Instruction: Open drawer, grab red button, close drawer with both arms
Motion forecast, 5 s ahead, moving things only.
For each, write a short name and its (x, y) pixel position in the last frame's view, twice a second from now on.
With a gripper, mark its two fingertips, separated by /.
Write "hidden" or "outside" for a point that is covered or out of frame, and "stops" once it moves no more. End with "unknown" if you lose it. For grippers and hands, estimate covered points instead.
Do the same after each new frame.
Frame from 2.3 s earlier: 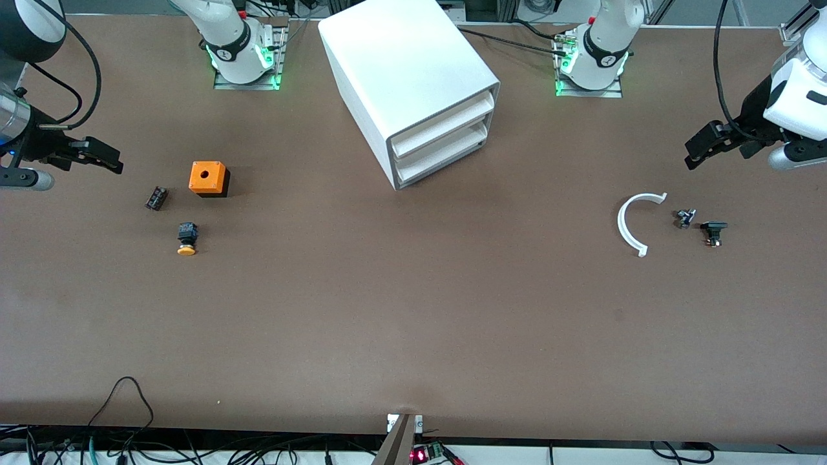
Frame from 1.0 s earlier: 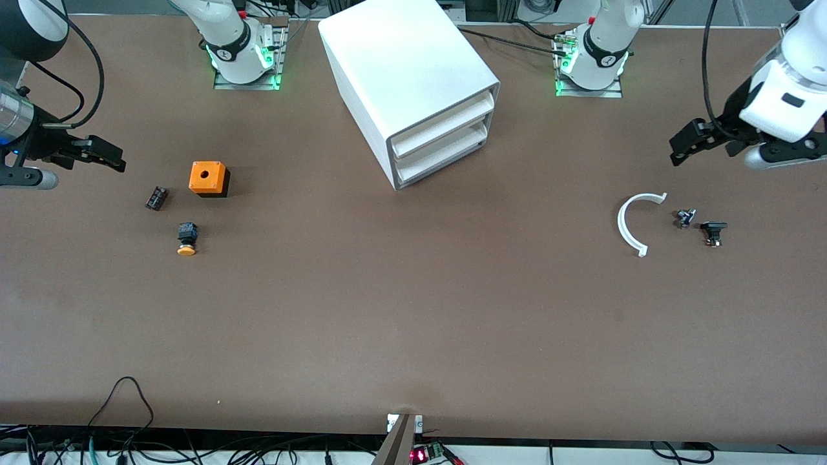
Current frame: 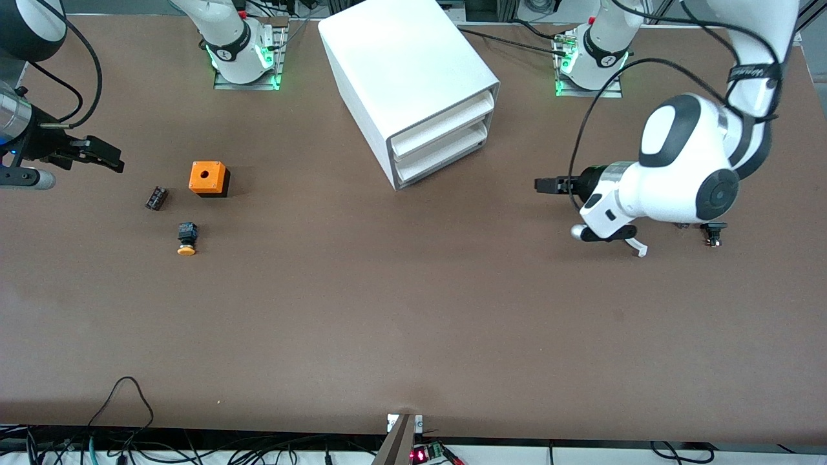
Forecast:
white drawer: (426, 110) (426, 110) (426, 110) (426, 110) (426, 110) (429, 114) (448, 145) (457, 161) stops
red push button with black body: hidden hidden hidden hidden hidden hidden (452, 162) (461, 178) stops
robot's left gripper: (535, 183)/(569, 182) (497, 160)/(519, 167) (473, 131)/(488, 144) (458, 122)/(472, 135) (454, 116)/(464, 125) (459, 129)/(463, 132) (489, 170)/(491, 172) (497, 195)/(509, 201) (533, 212)/(551, 223) (601, 213)/(627, 231) (687, 170)/(728, 195)
robot's right gripper: (72, 165)/(119, 168) (73, 167)/(121, 170) (82, 169)/(129, 170) (85, 169)/(132, 170) (93, 174)/(141, 174) (99, 180)/(146, 179) (135, 203)/(183, 197) (227, 235)/(273, 220) (319, 208)/(355, 180) (400, 216)/(414, 177) (435, 202)/(437, 163)

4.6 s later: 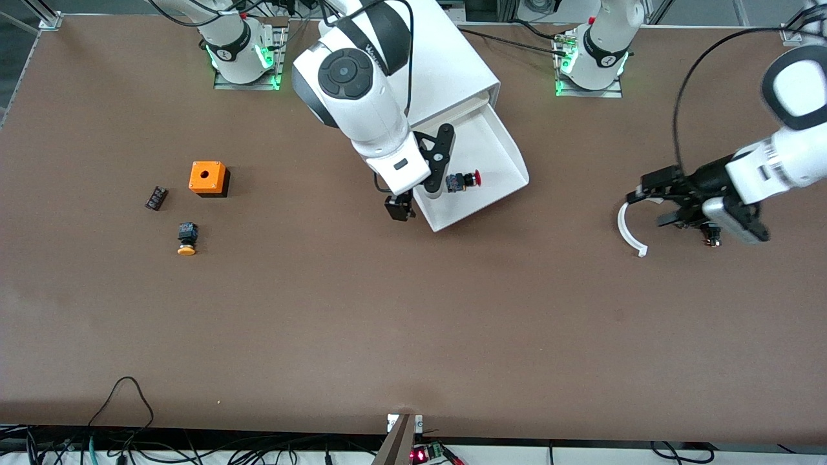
red push button with black body: (463, 181) (463, 181) (463, 181) (463, 181) (463, 181) (463, 181) (463, 181) (447, 195) (425, 217) (412, 229) hidden
robot's left gripper: (626, 202)/(654, 222) (700, 166)/(746, 189) (686, 166)/(738, 175) (687, 166)/(739, 171) (687, 166)/(739, 171) (687, 166)/(739, 171) (687, 166)/(739, 171) (687, 166)/(739, 171) (683, 183)/(734, 186) (591, 220)/(634, 213) (527, 244)/(560, 231)
robot's right gripper: (410, 216)/(421, 177) (441, 197)/(442, 159) (450, 200)/(447, 165) (454, 202)/(451, 168) (454, 201)/(451, 167) (456, 198)/(452, 168) (455, 192)/(453, 177) (460, 191)/(461, 176) (433, 211)/(442, 197) (358, 243)/(375, 234) (286, 248)/(303, 246)

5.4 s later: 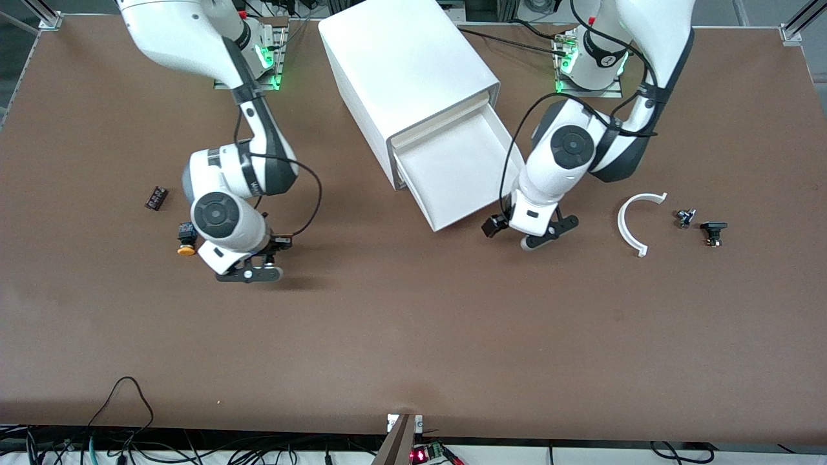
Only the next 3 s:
white drawer: (459, 164) (449, 150) (440, 134) (431, 118) (426, 110) stops
robot's left gripper: (489, 233)/(519, 218) (467, 210)/(497, 196) (437, 172)/(469, 162) (430, 158)/(462, 151) (467, 201)/(498, 187) (557, 231)/(595, 223) (663, 177)/(714, 176)
robot's right gripper: (258, 247)/(275, 247) (233, 246)/(248, 247) (237, 241)/(253, 241) (222, 240)/(257, 244) (204, 243)/(243, 248) (149, 227)/(195, 235) (81, 202)/(130, 212)

